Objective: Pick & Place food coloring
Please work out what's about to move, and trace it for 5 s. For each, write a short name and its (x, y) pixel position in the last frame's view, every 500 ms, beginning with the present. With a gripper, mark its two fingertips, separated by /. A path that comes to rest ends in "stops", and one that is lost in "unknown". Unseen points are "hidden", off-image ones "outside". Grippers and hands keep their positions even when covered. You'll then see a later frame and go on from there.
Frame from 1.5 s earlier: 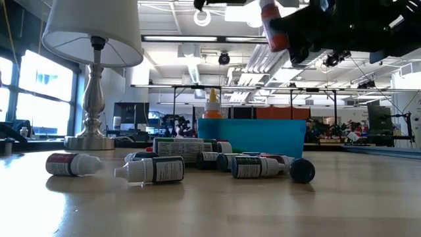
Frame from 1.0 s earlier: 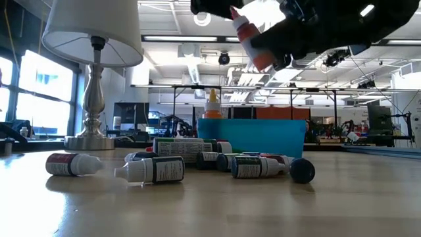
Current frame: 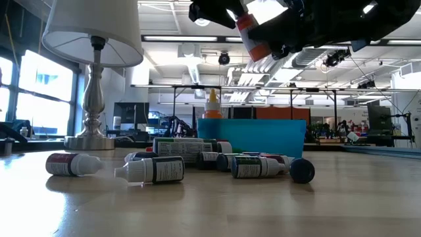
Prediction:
large orange-red food coloring bottle: (251, 32) (251, 34) (251, 37) (236, 62) (220, 87) (207, 109) (201, 121) (199, 121) stops
blue plastic bin: (251, 138) (251, 138) (251, 138) (251, 138) (251, 138) (250, 138) (243, 138) (239, 138) (235, 137) (231, 137) (231, 137)
robot's left gripper: (236, 28)/(243, 17) (243, 27)/(247, 22) (243, 29)/(246, 23) (224, 52)/(229, 49) (218, 86)/(224, 84) (204, 93)/(208, 91) (205, 109)/(209, 108) (199, 111)/(203, 111) (195, 118)/(198, 117) (185, 112)/(189, 111) (191, 73)/(196, 70)
robot's right gripper: (247, 34)/(244, 39) (248, 37)/(244, 42) (248, 38)/(243, 42) (262, 51)/(259, 52) (288, 23)/(282, 31) (289, 34)/(283, 41) (293, 34)/(285, 43) (294, 33)/(286, 43) (293, 31)/(285, 41) (282, 57)/(277, 63) (251, 87)/(252, 88)

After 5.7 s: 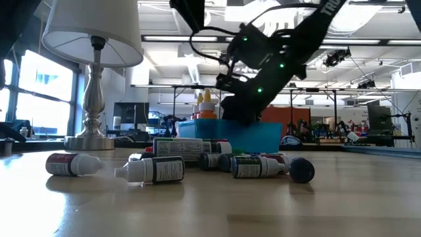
large orange-red food coloring bottle: (196, 122) (191, 121) (187, 121) stops
robot's left gripper: (198, 34)/(202, 31) (199, 31)/(203, 27) (199, 31)/(203, 27) (199, 30)/(203, 23) outside (110, 32)/(105, 32) (147, 93)/(148, 87) (162, 103)/(164, 96) (163, 129)/(164, 124) (167, 139)/(168, 136) (169, 154)/(170, 154)
robot's right gripper: (216, 141)/(216, 141) (198, 138)/(198, 138) (199, 138)/(199, 138) (199, 123)/(199, 123) (257, 57)/(257, 57) (282, 62)/(282, 62) (282, 52)/(282, 52) (284, 52)/(280, 56) stops

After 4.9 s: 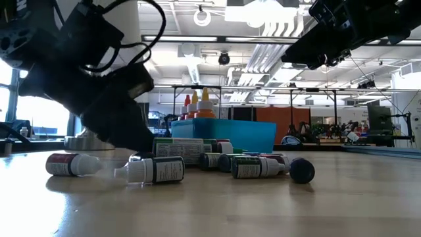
large orange-red food coloring bottle: (187, 121) (187, 121) (187, 121) (187, 121) (179, 120) stops
large dark red food coloring bottle: (190, 149) (201, 146) (205, 147) (205, 148) (209, 149) (208, 149) (207, 149) stops
blue plastic bin: (224, 137) (224, 137) (224, 137) (224, 137) (214, 136) stops
orange bottle with yellow cap: (205, 122) (205, 122) (205, 122) (205, 122) (195, 120) (191, 121) (187, 121) stops
amber bottle with yellow cap: (195, 121) (195, 121) (195, 121) (195, 121) (185, 120) (184, 121) stops
robot's left gripper: (169, 154)/(169, 154) (173, 150)/(173, 150) (175, 148)/(176, 148) (176, 147)/(178, 145) (185, 146)/(187, 145) (187, 143)/(189, 142) (186, 144)/(188, 143) (187, 143)/(189, 142) (186, 143)/(189, 142) (184, 147)/(186, 146) (181, 151)/(183, 150)
robot's right gripper: (285, 54)/(281, 58) (285, 54)/(281, 58) (297, 71)/(291, 76) (272, 131)/(269, 134) (253, 149)/(251, 151) (257, 153)/(254, 154) (254, 148)/(251, 148) (254, 138)/(250, 135) (249, 150)/(246, 145) (245, 146)/(241, 142) (248, 150)/(244, 146)

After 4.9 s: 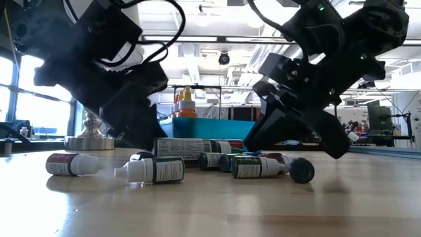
large dark red food coloring bottle: (205, 149) (204, 146) (202, 144) (201, 144) (203, 111) (199, 59) (125, 117) (44, 152) (19, 152) (18, 152) (22, 152)
robot's left gripper: (178, 155)/(180, 154) (182, 150)/(184, 149) (184, 146)/(187, 145) (183, 149)/(184, 148) (190, 121)/(191, 118) (204, 24)/(205, 20) (212, 57)/(213, 56) (160, 49)/(157, 46) (89, 83)/(63, 78) (54, 116)/(14, 113) (46, 147)/(3, 147)
robot's right gripper: (248, 150)/(244, 145) (243, 145)/(240, 141) (241, 141)/(237, 137) (242, 143)/(238, 138) (260, 99)/(257, 96) (280, 29)/(275, 30) (261, 55)/(254, 53) (278, 49)/(261, 52) stops

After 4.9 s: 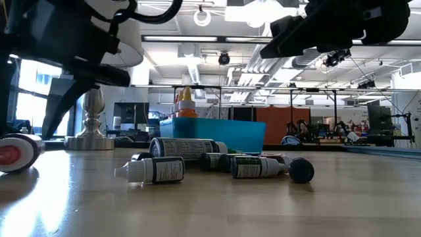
large dark red food coloring bottle: (18, 152) (43, 152) (115, 147) (178, 87) (231, 38) (246, 50) (246, 50) (246, 50) (249, 63) (242, 75) (218, 104)
large green food coloring bottle: (192, 151) (193, 151) (199, 152) (207, 153) stops
small navy bottle with white cap: (143, 160) (144, 160) (158, 161) stops
robot's left gripper: (45, 140)/(1, 139) (58, 158)/(17, 163) (124, 150)/(110, 158) (180, 94)/(178, 99) (233, 42)/(239, 43) (246, 53)/(254, 52) (247, 54)/(254, 53) (246, 55)/(253, 54) (243, 54)/(256, 53) (230, 18)/(244, 12) outside
robot's right gripper: (279, 51)/(262, 54) (279, 51)/(262, 54) (274, 54)/(260, 56) (269, 54)/(257, 55) (265, 17)/(251, 25) (262, 20)/(249, 26) (264, 35)/(251, 38) (262, 37)/(253, 39) (269, 59)/(260, 60) (254, 53)/(251, 52) (222, 95)/(219, 95)

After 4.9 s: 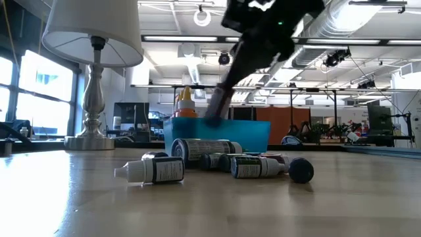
large orange-red food coloring bottle: (179, 121) (174, 121) (171, 121) (169, 121) stops
large dark red food coloring bottle: (220, 102) (210, 111) (202, 118) (195, 123) (191, 125) stops
blue plastic bin: (216, 136) (212, 136) (209, 136) (206, 137) (205, 137) stops
amber bottle with yellow cap: (182, 120) (178, 120) (176, 121) (175, 121) stops
robot's right gripper: (227, 87)/(224, 87) (201, 89)/(199, 90) (204, 110)/(203, 112) (197, 119)/(195, 119) (190, 113)/(188, 114) (225, 67)/(218, 71) (237, 103)/(222, 104) (233, 118)/(218, 117) (233, 140)/(216, 137) (234, 154)/(217, 150) (241, 151)/(224, 142)

